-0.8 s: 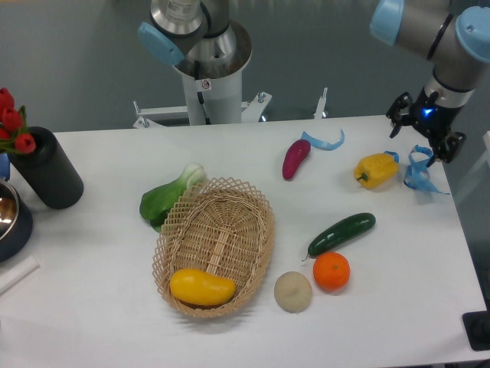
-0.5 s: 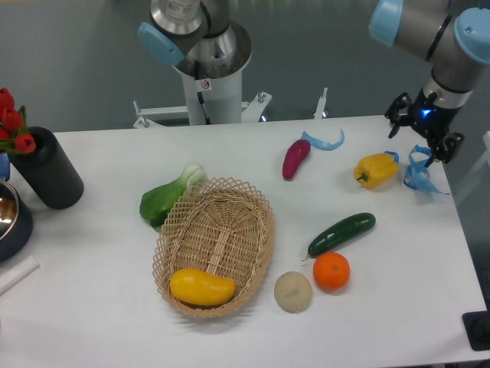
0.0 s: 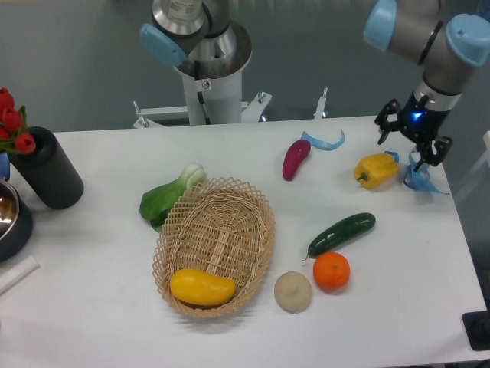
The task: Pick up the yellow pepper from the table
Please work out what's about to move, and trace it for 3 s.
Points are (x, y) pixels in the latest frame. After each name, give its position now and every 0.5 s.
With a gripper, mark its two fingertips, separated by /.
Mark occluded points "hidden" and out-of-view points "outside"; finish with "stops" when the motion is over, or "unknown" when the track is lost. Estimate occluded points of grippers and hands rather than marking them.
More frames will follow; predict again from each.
yellow bell pepper: (376, 170) (376, 170) (376, 170) (376, 170) (381, 170) (389, 169) (401, 169)
gripper: (414, 167)/(381, 142) (401, 171)/(371, 147) (396, 171)/(368, 146) (392, 175)/(365, 151) (393, 180)/(366, 156) (388, 176)/(376, 166) (416, 172)/(402, 162)

